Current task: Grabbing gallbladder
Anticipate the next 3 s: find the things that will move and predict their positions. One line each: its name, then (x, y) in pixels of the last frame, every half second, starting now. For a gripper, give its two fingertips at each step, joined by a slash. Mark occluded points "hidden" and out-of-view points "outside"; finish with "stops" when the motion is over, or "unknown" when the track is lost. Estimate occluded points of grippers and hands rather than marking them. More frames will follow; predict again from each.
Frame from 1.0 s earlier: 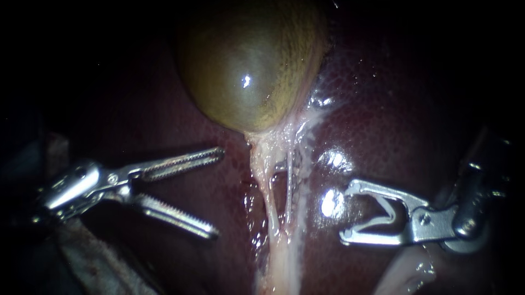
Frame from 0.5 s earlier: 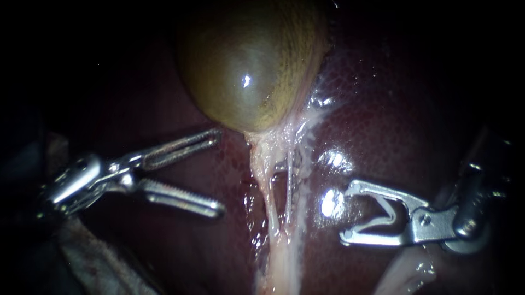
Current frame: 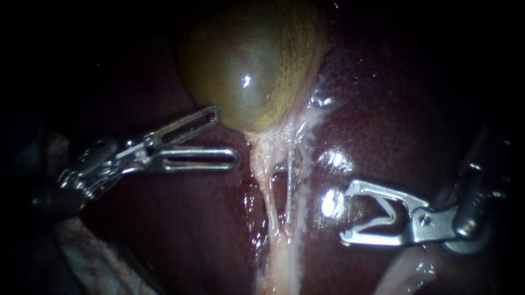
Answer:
left gripper: (217, 112)/(238, 159) (245, 140)/(263, 172) (259, 140)/(278, 166) (260, 141)/(277, 160) (262, 143)/(275, 153) (267, 147)/(269, 150) (267, 148)/(269, 151)

